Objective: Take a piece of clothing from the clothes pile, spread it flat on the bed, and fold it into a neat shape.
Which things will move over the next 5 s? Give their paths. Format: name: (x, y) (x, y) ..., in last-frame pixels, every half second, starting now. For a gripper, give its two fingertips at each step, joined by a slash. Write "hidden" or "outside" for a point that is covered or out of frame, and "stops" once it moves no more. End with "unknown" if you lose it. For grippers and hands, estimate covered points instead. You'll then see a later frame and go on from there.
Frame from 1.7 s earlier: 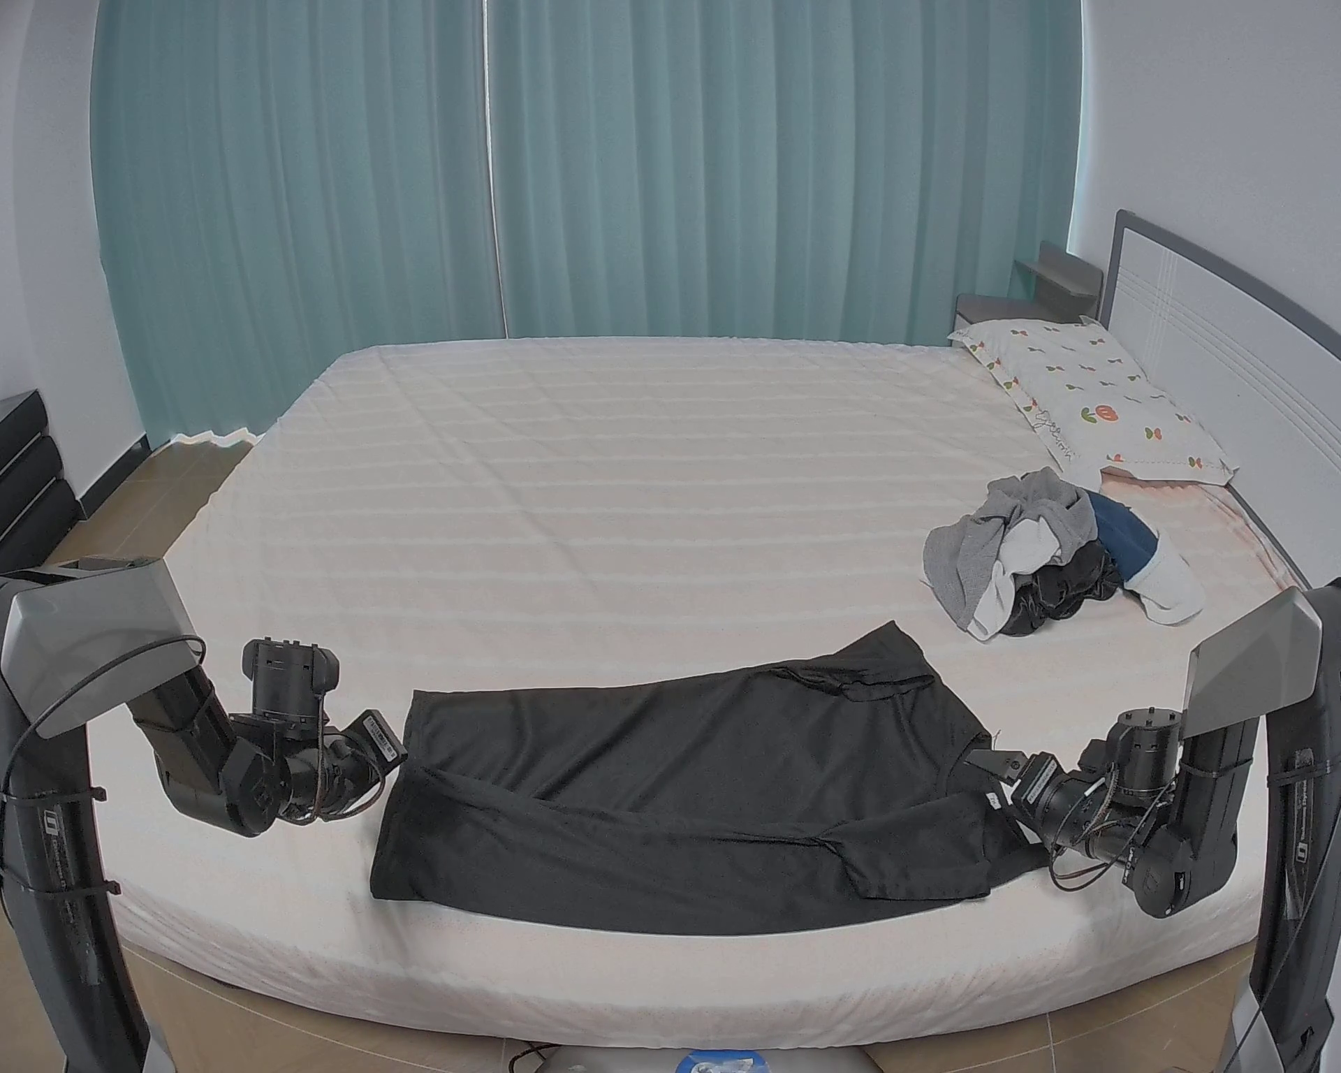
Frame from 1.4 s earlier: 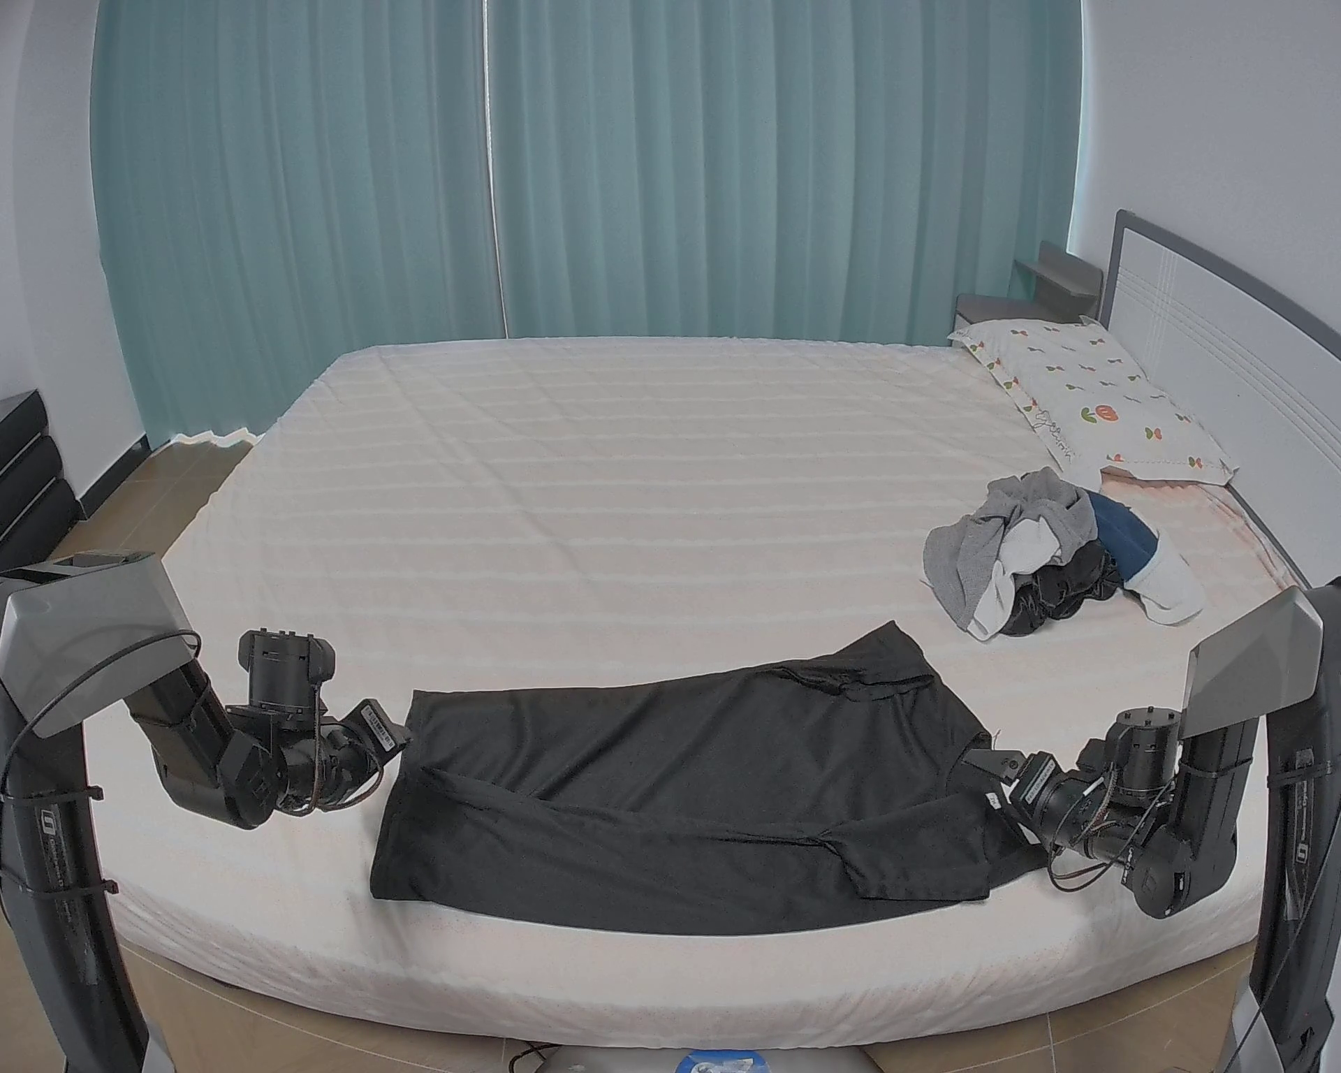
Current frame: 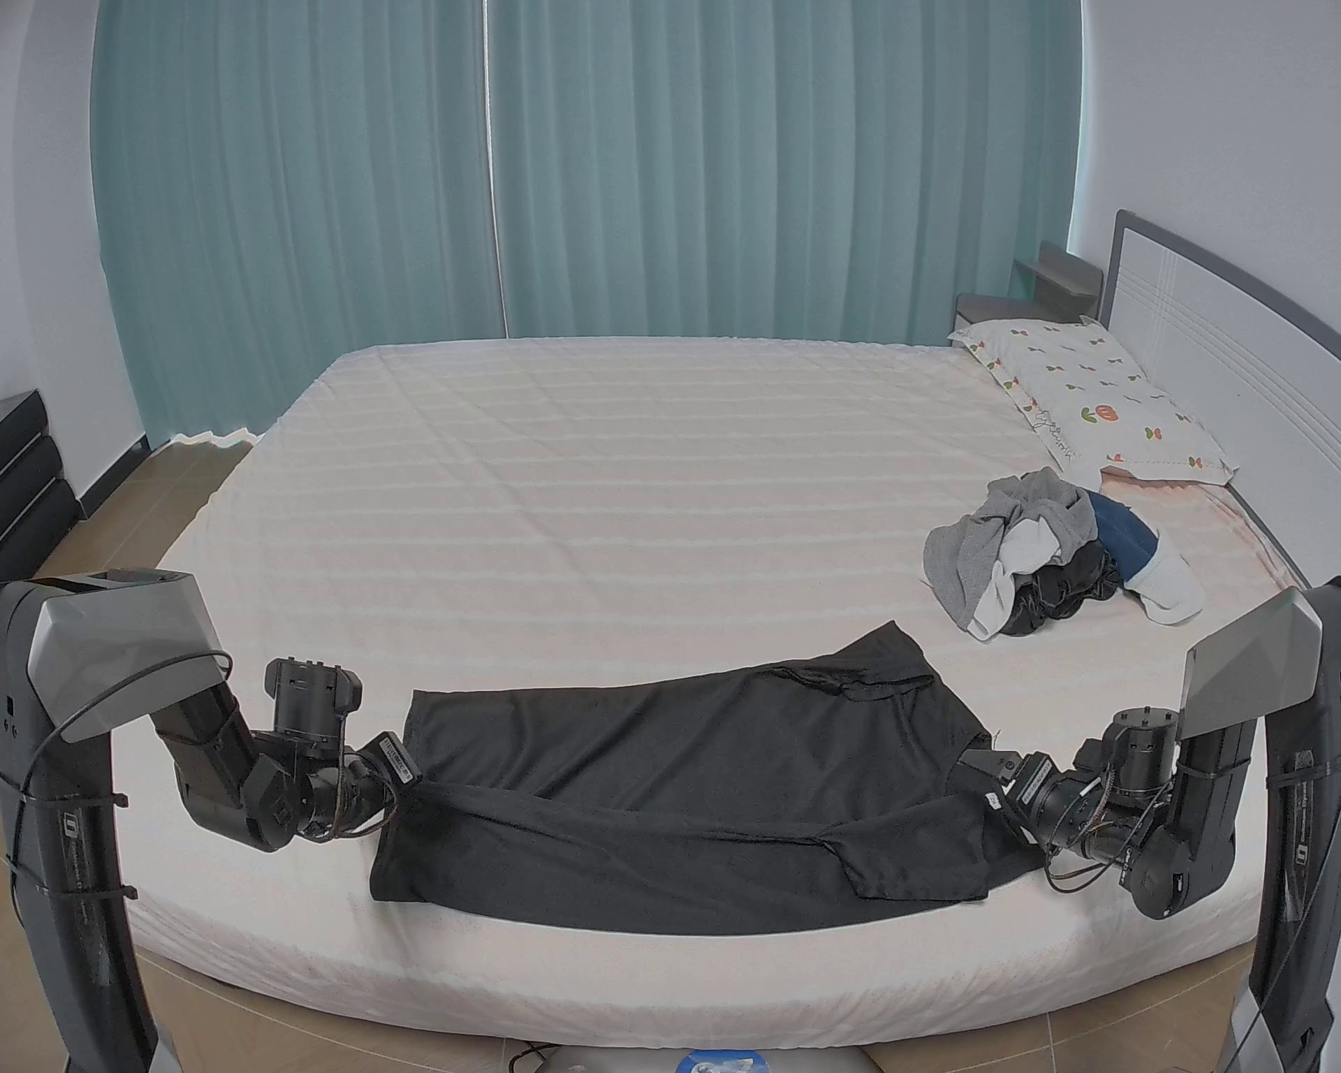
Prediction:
robot's left gripper: (402, 780)/(406, 777) (390, 776)/(394, 773) (388, 777)/(392, 774) (388, 778)/(392, 775) (386, 776)/(390, 773) (378, 761)/(382, 758) (360, 774)/(364, 771) (345, 826)/(349, 823) (345, 863)/(349, 860) (343, 907)/(347, 904) (360, 944)/(364, 942)
robot's right gripper: (968, 751)/(1007, 801) (958, 737)/(1005, 774) (940, 759)/(990, 782) (936, 770)/(987, 789) (966, 786)/(969, 787) (997, 779)/(999, 780) (1045, 781)/(1046, 783) (1071, 779)/(1073, 781) (1076, 828)/(1078, 829) (1082, 867)/(1085, 867) (1083, 880)/(1086, 880)

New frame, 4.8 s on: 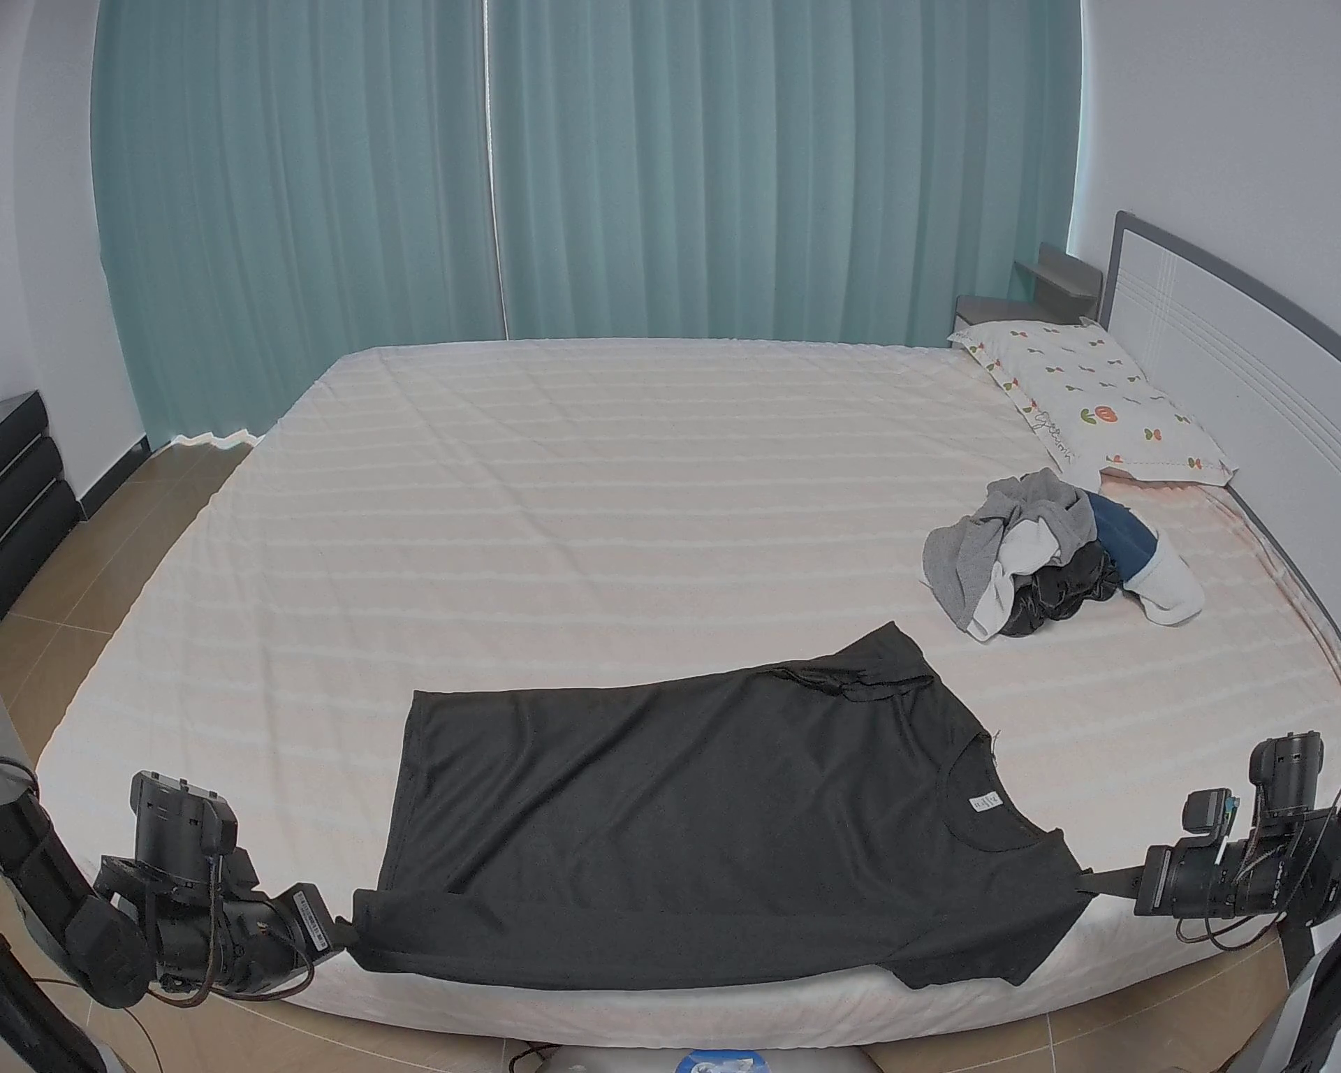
black T-shirt: (725, 826) (723, 810) (723, 796) stops
robot's left gripper: (351, 936)/(355, 933) (366, 891)/(370, 888) (374, 820)/(377, 816) (376, 801)/(378, 796) (353, 794)/(355, 790) (366, 796)/(368, 792) (384, 806)/(386, 802) (395, 810)/(400, 804) (360, 823)/(407, 750) (385, 705)/(429, 628) (396, 703)/(446, 640)
robot's right gripper: (1084, 875)/(1086, 876) (1084, 838)/(1087, 839) (1053, 763)/(1055, 764) (1027, 737)/(1030, 739) (1054, 751)/(1056, 753) (1040, 744)/(1043, 745) (993, 744)/(995, 745) (985, 756)/(990, 758) (964, 677)/(1002, 732) (964, 662)/(994, 724) (956, 682)/(989, 740)

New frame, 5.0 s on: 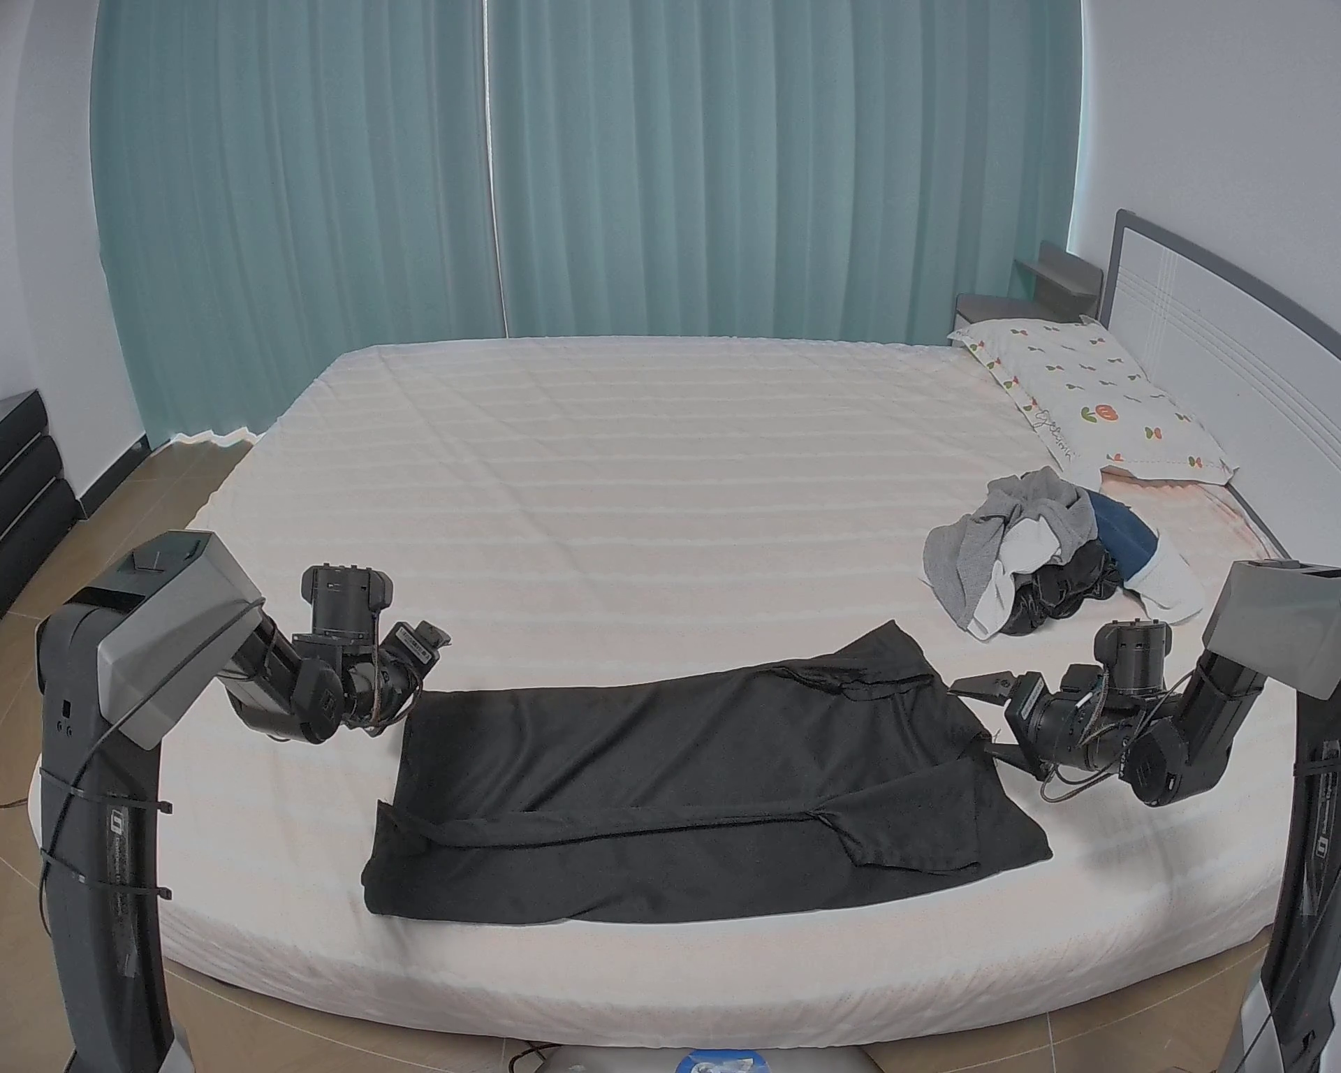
robot's left gripper: (396, 703)/(446, 640) (407, 721)/(464, 668) (401, 718)/(458, 666) (426, 688)/(429, 685) (414, 682)/(417, 678) stops
robot's right gripper: (956, 682)/(989, 740) (952, 688)/(987, 744) (951, 689)/(986, 745) (950, 686)/(985, 742) (921, 645)/(968, 699) (873, 635)/(931, 682) (886, 635)/(889, 637) (876, 581)/(879, 583) (886, 544)/(940, 586) (908, 582)/(962, 616) (917, 509)/(970, 539)

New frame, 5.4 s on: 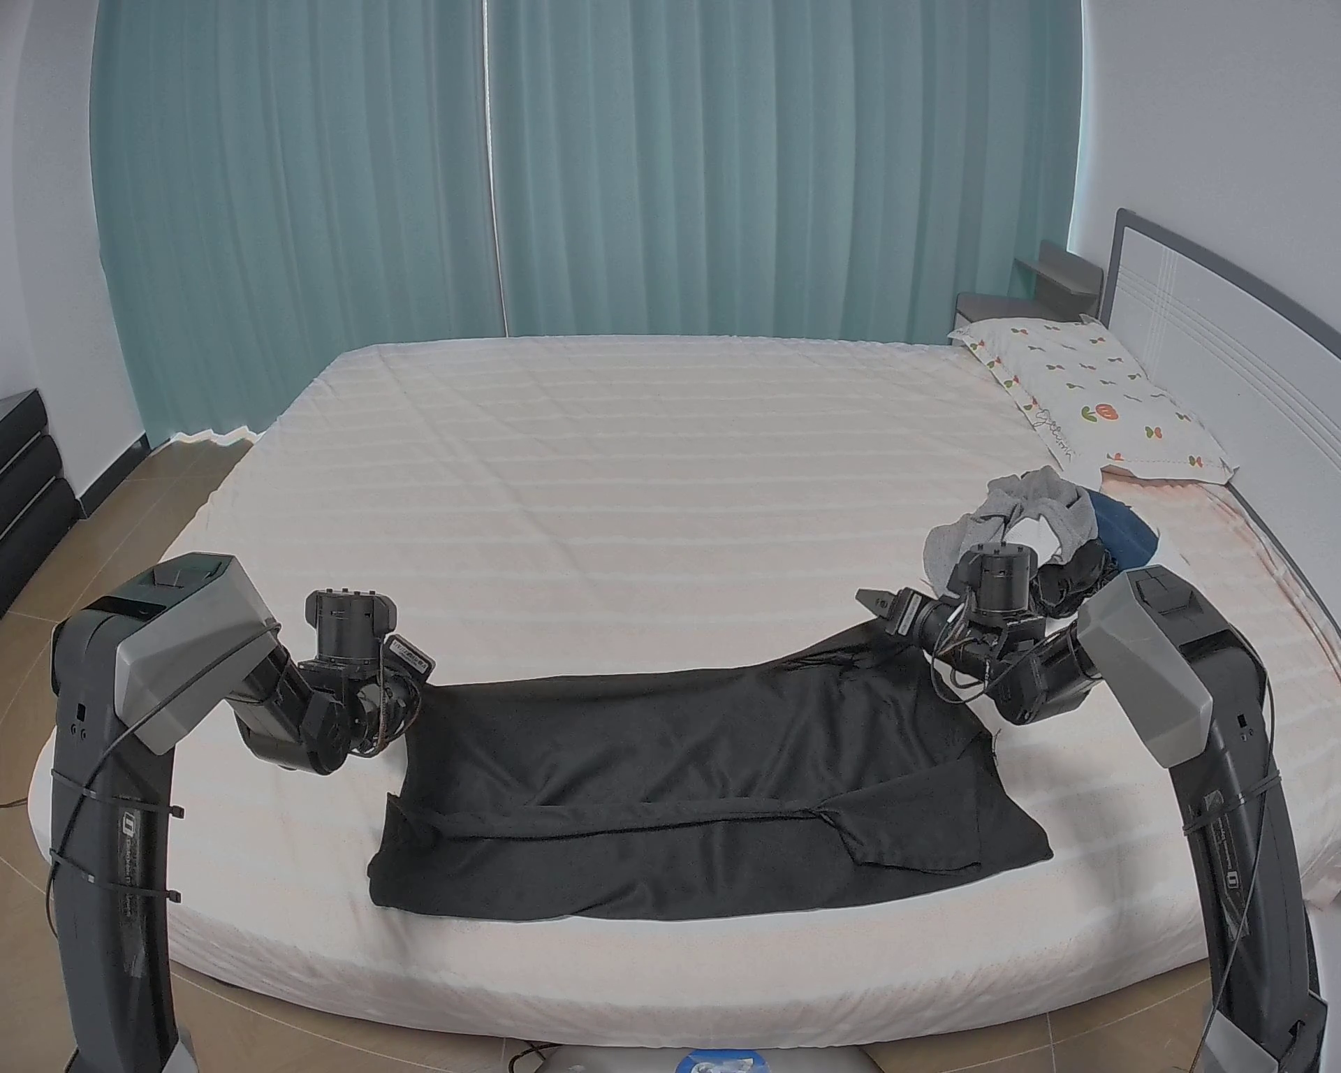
robot's left gripper: (410, 681)/(413, 677) (410, 681)/(413, 677) (410, 681)/(413, 677) (410, 681)/(413, 677) (410, 682)/(413, 678) (409, 681)/(411, 676) (397, 667)/(399, 662) (393, 661)/(396, 656) (398, 651)/(401, 646) (398, 661)/(401, 656) (393, 673)/(395, 669)
robot's right gripper: (867, 588)/(926, 615) (863, 609)/(923, 636) (893, 632)/(953, 654) (891, 642)/(949, 663) (915, 648)/(926, 653) (935, 644)/(937, 645) (958, 626)/(961, 627) (974, 627)/(976, 629) (964, 622)/(966, 624) (966, 644)/(968, 646) (980, 659)/(982, 660)

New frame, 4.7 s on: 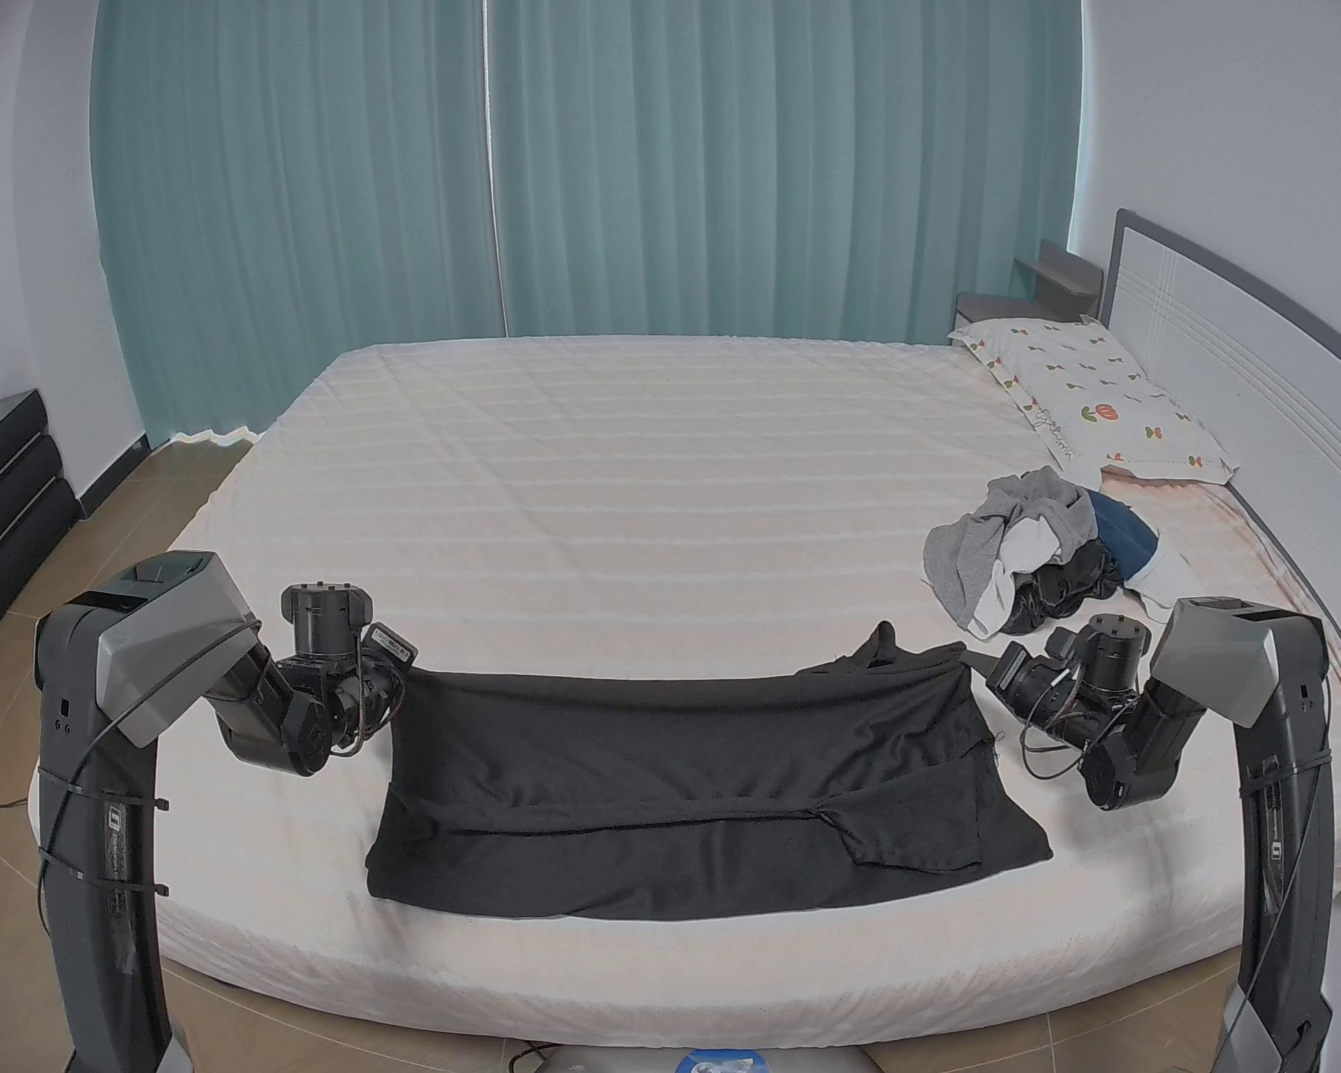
black T-shirt: (710, 784) (711, 795) (712, 811) stops
robot's left gripper: (397, 666)/(399, 662) (392, 678)/(395, 674) (387, 725)/(391, 722) (388, 758)/(392, 756) (389, 784)/(393, 782) (357, 805)/(426, 772) (354, 760)/(416, 713) (374, 762)/(436, 714) (396, 761)/(438, 730) (383, 733)/(386, 730) (381, 726)/(384, 723)
robot's right gripper: (971, 649)/(973, 651) (983, 671)/(985, 672) (993, 706)/(995, 707) (992, 755)/(994, 755) (990, 769)/(993, 769) (971, 766)/(1008, 771) (983, 708)/(1021, 733) (980, 684)/(1017, 727) (972, 685)/(1009, 727) stops

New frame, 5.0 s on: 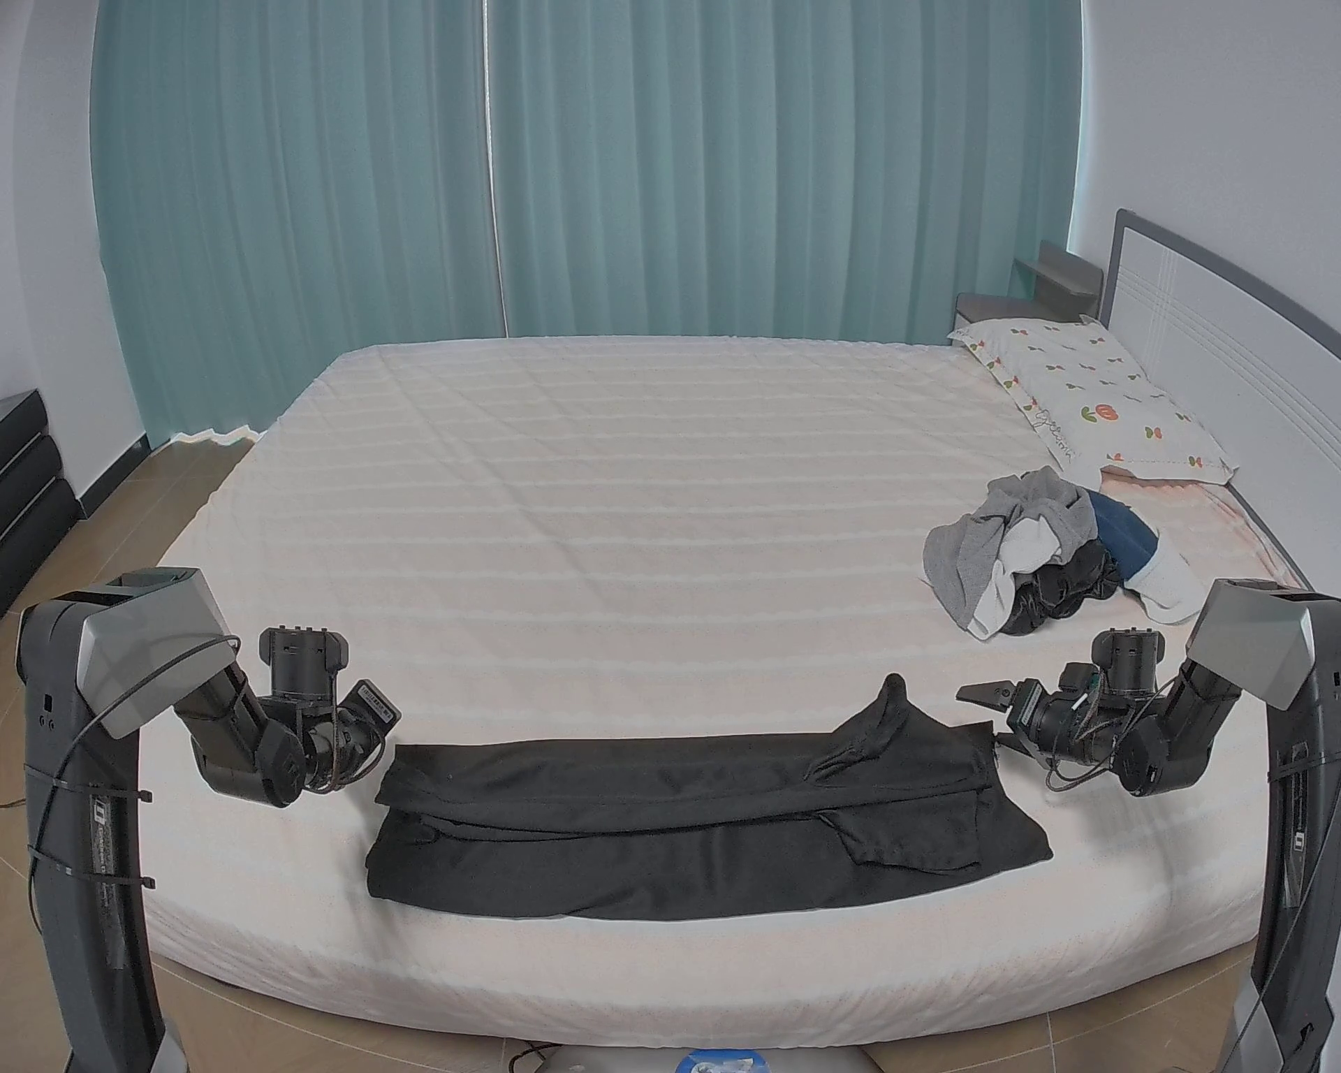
robot's left gripper: (381, 726)/(384, 723) (370, 757)/(412, 710) (365, 765)/(419, 708) (365, 762)/(419, 706) (366, 760)/(419, 703) (380, 754)/(436, 700) (390, 767)/(450, 726) (399, 745)/(403, 742) (391, 725)/(394, 721) (392, 732)/(399, 726) (359, 749)/(416, 695)
robot's right gripper: (963, 687)/(1001, 730) (963, 688)/(1002, 731) (959, 699)/(1001, 739) (951, 706)/(997, 743) (954, 708)/(983, 732) (973, 711)/(976, 713) (971, 714)/(973, 716) (974, 705)/(976, 707) (977, 685)/(979, 687) (977, 688)/(982, 693) (977, 649)/(1016, 697)

